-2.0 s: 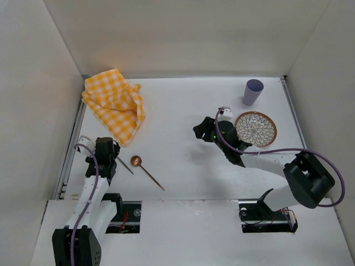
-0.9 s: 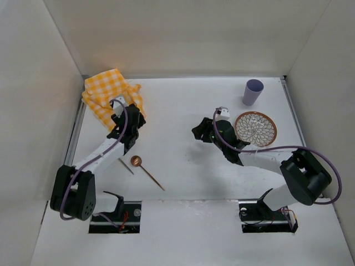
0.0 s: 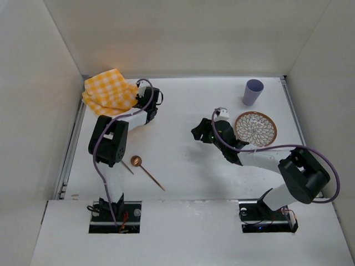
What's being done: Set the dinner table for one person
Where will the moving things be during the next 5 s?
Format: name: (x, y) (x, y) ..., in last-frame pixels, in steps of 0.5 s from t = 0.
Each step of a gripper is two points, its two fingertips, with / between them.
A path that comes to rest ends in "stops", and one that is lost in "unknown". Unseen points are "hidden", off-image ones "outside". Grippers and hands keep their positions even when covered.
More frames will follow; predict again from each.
yellow checkered cloth: (114, 103) (147, 104) (156, 106) (157, 106) (157, 107) (157, 107) (156, 107) (165, 107) (197, 103) (221, 104) (219, 106)
robot's left gripper: (145, 106)/(149, 105) (181, 99)/(186, 97) (171, 89)/(181, 83) (170, 72)/(182, 71) (168, 76)/(180, 78) (170, 80)/(175, 81) (163, 84)/(166, 85) (153, 85)/(156, 85) (129, 46)/(132, 44) (131, 114)/(137, 109) (168, 113)/(178, 106)
robot's right gripper: (192, 130)/(201, 131) (199, 124)/(209, 126) (204, 122)/(214, 126) (201, 125)/(211, 129) (200, 126)/(210, 129) (198, 128)/(208, 131) (187, 131)/(196, 134) (183, 137)/(183, 137) (216, 47)/(216, 47) (209, 122)/(209, 122) (210, 141)/(210, 141)

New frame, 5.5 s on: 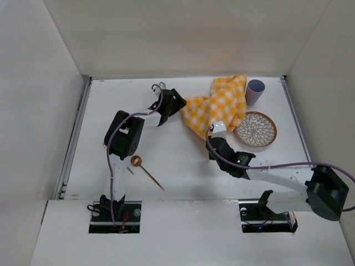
yellow checkered cloth: (217, 108) (207, 107) (188, 106) (187, 119) (187, 120) (186, 122) (181, 117) (187, 122) (189, 125) stops
robot's left gripper: (177, 109)/(186, 102) (174, 103)/(175, 101) (131, 92)/(134, 88) (127, 138)/(136, 128) (133, 139)/(141, 131) (134, 137)/(135, 135) (135, 143)/(137, 141) (141, 150)/(143, 148) (137, 153)/(142, 149) (149, 146)/(154, 144) (151, 154)/(155, 152)
robot's right gripper: (211, 146)/(211, 146) (217, 130)/(217, 130) (204, 132)/(204, 132) (202, 160)/(211, 156) (208, 157)/(221, 159) (215, 163)/(220, 165) (223, 140)/(223, 140) (231, 149)/(231, 149) (233, 149)/(239, 153) (210, 149)/(211, 149) (207, 156)/(208, 156)

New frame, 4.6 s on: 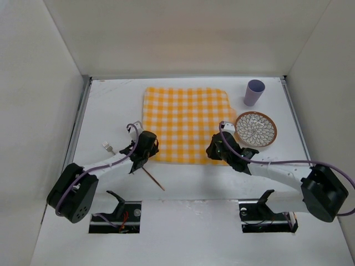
floral patterned plate: (256, 129) (256, 129) (256, 129) (256, 129) (256, 129) (255, 126) (247, 126) (195, 125) (186, 123) (186, 130) (186, 132)
robot's left gripper: (150, 148)/(155, 146) (150, 156)/(155, 154) (152, 147)/(160, 144) (145, 135)/(154, 132) (139, 136)/(148, 131) (140, 136)/(148, 131) (140, 136)/(148, 132) (137, 137)/(146, 132) stops
robot's right gripper: (207, 150)/(208, 150) (208, 157)/(208, 157) (221, 132)/(230, 136) (271, 136)/(278, 145) (260, 141)/(265, 148) (263, 139)/(263, 139) (264, 135)/(264, 135) (206, 128)/(206, 128) (200, 126)/(200, 126) (198, 134)/(201, 137) (211, 128)/(218, 132)

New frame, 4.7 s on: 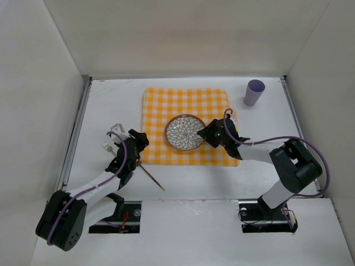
purple cup: (254, 93) (254, 93) (254, 93) (253, 92) (238, 83) (221, 84) (217, 97) stops
robot's left gripper: (136, 138)/(144, 133) (135, 138)/(144, 133) (136, 139)/(145, 133) (136, 138)/(145, 133) (136, 139)/(145, 134) (136, 139)/(145, 134) (136, 139)/(145, 134) (136, 139)/(145, 134) (137, 139)/(145, 134) (123, 138)/(130, 132) (110, 143)/(116, 135)
robot's right gripper: (198, 132)/(204, 137) (236, 114)/(236, 114) (268, 77)/(276, 83) (262, 90)/(265, 92) (266, 78)/(266, 79) (227, 84)/(227, 84) (225, 94)/(225, 94) (222, 93)/(229, 93) (231, 81)/(233, 81) (159, 160)/(162, 157) (153, 174)/(156, 170)

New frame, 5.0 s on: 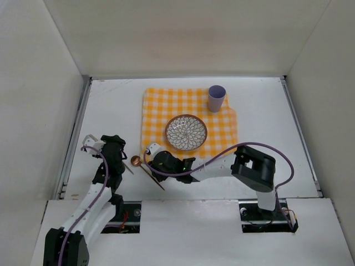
copper spoon: (146, 171) (146, 171) (146, 171) (170, 143) (198, 132) (221, 134) (219, 134) stops
robot's left gripper: (110, 143)/(116, 135) (112, 144)/(117, 136) (111, 145)/(116, 137) (109, 144)/(114, 135) (112, 145)/(118, 137) (115, 145)/(120, 137) (116, 145)/(121, 137) (117, 145)/(122, 138) (117, 143)/(121, 140) (115, 161)/(121, 156) (117, 160)/(122, 156)
robot's right gripper: (153, 174)/(156, 170) (150, 176)/(153, 172) (152, 175)/(152, 175) (158, 155)/(158, 155) (208, 132)/(208, 132) (222, 139)/(222, 139) (219, 139)/(219, 139) (215, 138)/(223, 139) (216, 128)/(216, 128) (207, 135)/(211, 135) (206, 135)/(211, 135)

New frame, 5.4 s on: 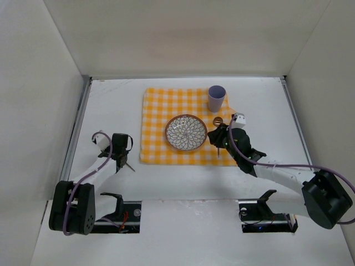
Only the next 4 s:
silver fork: (119, 156) (134, 142) (153, 132) stops
robot's left gripper: (117, 157)/(119, 155) (133, 130)/(136, 129) (152, 131)/(155, 131) (152, 131)/(154, 131) (153, 133)/(155, 134) (151, 134)/(157, 134) (140, 125)/(152, 122) (116, 144)/(126, 135) (115, 145)/(124, 136)
robot's right gripper: (208, 133)/(213, 133) (210, 131)/(215, 132) (211, 132)/(215, 133) (211, 133)/(215, 134) (211, 133)/(215, 134) (210, 134)/(215, 135) (215, 129)/(222, 131) (251, 127)/(257, 134) (246, 132)/(253, 138)

